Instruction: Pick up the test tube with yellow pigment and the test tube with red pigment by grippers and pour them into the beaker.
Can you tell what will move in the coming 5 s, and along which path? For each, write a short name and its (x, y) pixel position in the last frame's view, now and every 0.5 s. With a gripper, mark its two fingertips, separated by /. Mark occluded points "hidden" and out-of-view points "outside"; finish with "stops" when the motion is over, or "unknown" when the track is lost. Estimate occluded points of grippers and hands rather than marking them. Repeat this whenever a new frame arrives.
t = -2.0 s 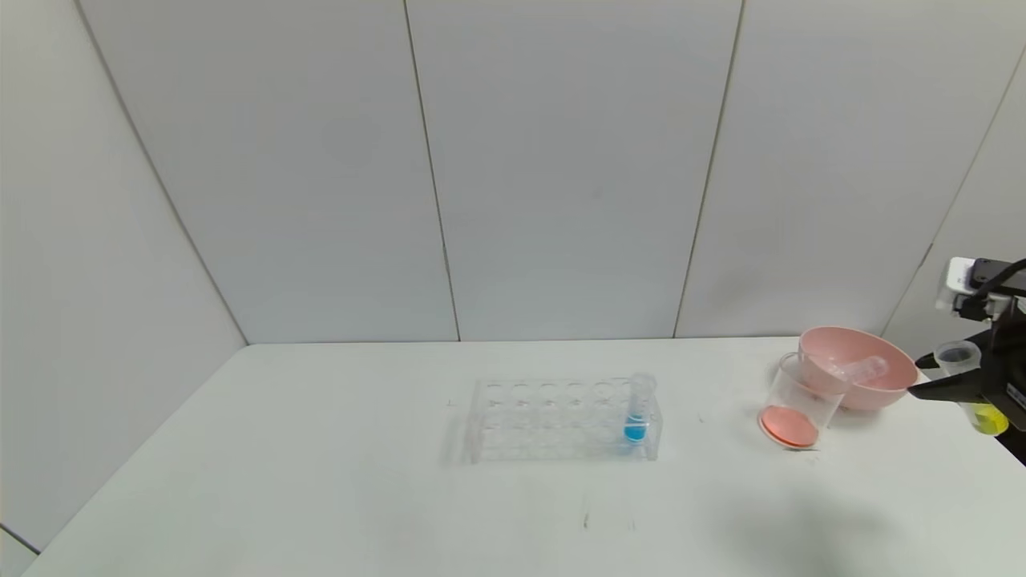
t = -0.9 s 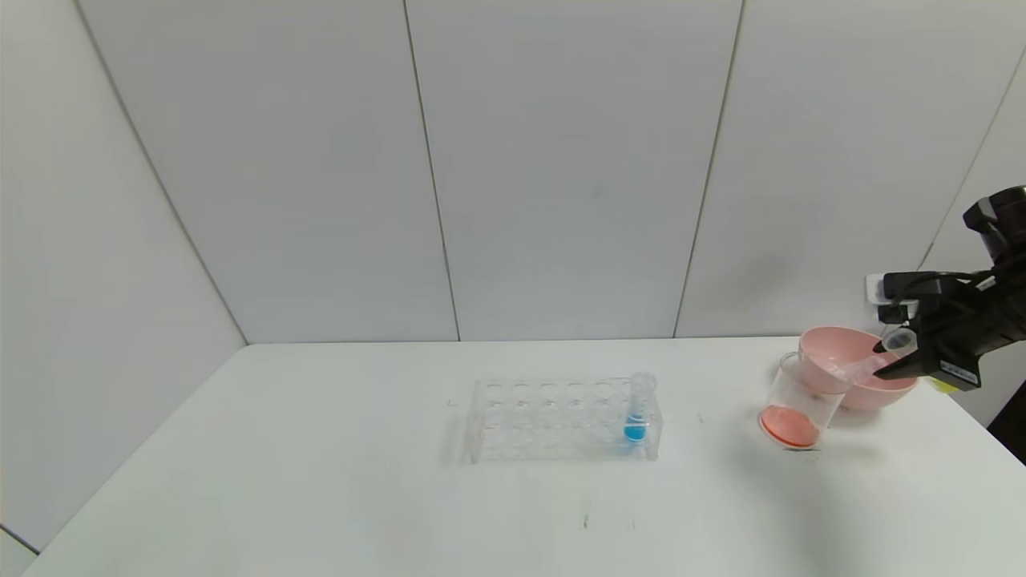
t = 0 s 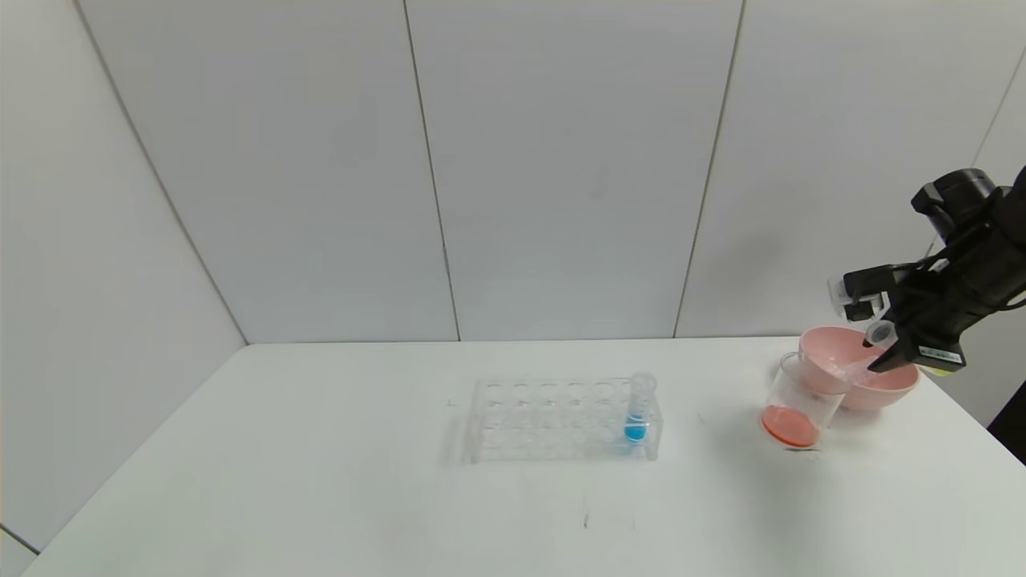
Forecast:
test tube with yellow pigment: (907, 351) (896, 343) (891, 338) (891, 330) (900, 319) (906, 308) (908, 309) (910, 311) (903, 335) (915, 314) (922, 295)
robot's right gripper: (870, 368)/(866, 347) (862, 365)/(856, 344) (856, 363)/(849, 342) (858, 355)/(850, 335) (870, 343)/(859, 322) (882, 334)/(866, 313) (887, 331)/(870, 311) (886, 337)/(872, 316) (855, 346)/(864, 328) (869, 310)/(886, 299) (883, 273)/(906, 268)

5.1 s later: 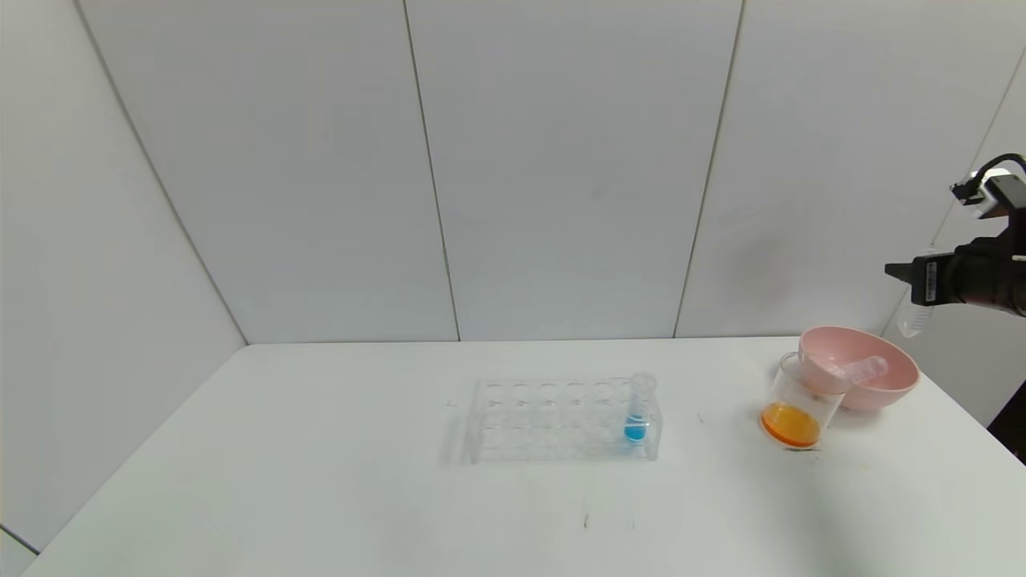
test tube with yellow pigment: (922, 293) (923, 294) (895, 316) (869, 333) (853, 346) (842, 358) stops
robot's right gripper: (887, 271)/(911, 268) (910, 259)/(937, 262) (882, 287)/(906, 290) (854, 304)/(877, 307) (843, 304)/(881, 308) (838, 301)/(895, 308) (820, 285)/(890, 290) (845, 306)/(932, 305) outside outside outside

